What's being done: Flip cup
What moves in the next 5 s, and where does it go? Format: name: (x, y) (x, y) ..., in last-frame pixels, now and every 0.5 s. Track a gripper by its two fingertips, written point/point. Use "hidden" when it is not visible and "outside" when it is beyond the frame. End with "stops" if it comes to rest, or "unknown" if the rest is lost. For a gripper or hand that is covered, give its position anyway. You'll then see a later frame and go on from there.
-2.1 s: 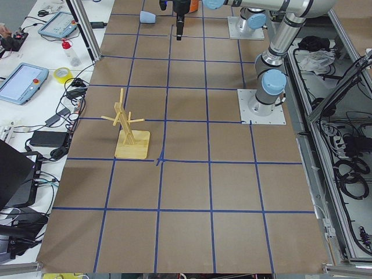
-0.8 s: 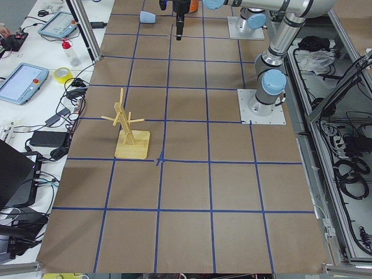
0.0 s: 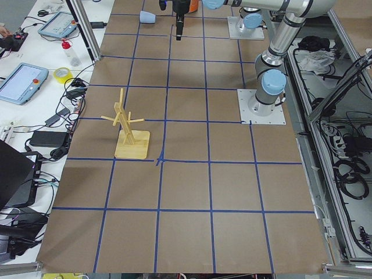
light blue cup: (148, 17) (148, 17) (148, 17) (148, 17) (147, 17) (146, 16) (144, 15) (142, 14) (144, 22) (146, 33) (146, 45)
robot's right gripper: outside (165, 8)/(167, 0) (159, 18)/(160, 10) (157, 20)/(158, 12) (153, 23)/(155, 16) (152, 20)/(153, 15) (149, 18)/(150, 12) (148, 20)/(149, 12) (154, 30)/(151, 22) (153, 40)/(146, 32) (152, 49)/(144, 41)

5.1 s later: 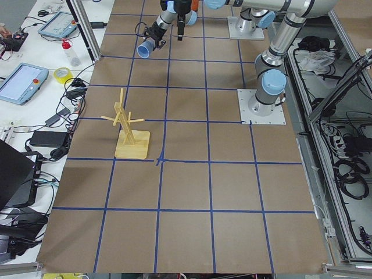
light blue cup: (146, 48) (153, 57) (161, 66) (164, 68) (166, 69) (167, 70) (167, 70) (167, 70) hidden hidden hidden
robot's left gripper: (180, 40)/(180, 29) (180, 40)/(180, 29) (180, 40)/(180, 29) (180, 40)/(180, 29) (180, 41)/(180, 29) (180, 41)/(180, 30) (176, 51)/(175, 37) (170, 64)/(170, 49) (165, 73)/(165, 58) (163, 74)/(163, 60) (161, 61)/(160, 56)
robot's right gripper: (153, 50)/(145, 42) (161, 57)/(152, 52) (166, 63)/(157, 60) (172, 67)/(162, 65) (174, 68)/(164, 67) (172, 63)/(159, 61) (165, 42)/(152, 38) (163, 10)/(152, 5) outside outside outside

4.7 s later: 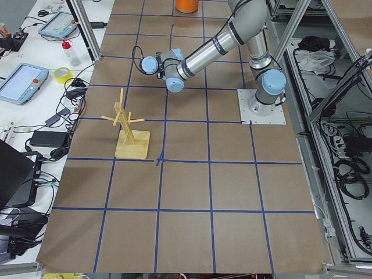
light blue cup: hidden hidden hidden (143, 75) (130, 87) (132, 90) (135, 92) (139, 94) stops
robot's left gripper: (162, 69)/(162, 58) (160, 57)/(160, 57) (155, 54)/(155, 54) (139, 66)/(139, 65) (129, 77)/(129, 77) (134, 82)/(134, 81) (137, 82)/(138, 82) (137, 83)/(140, 79) (144, 75)/(150, 64) (168, 52)/(172, 39) (183, 43)/(184, 32)

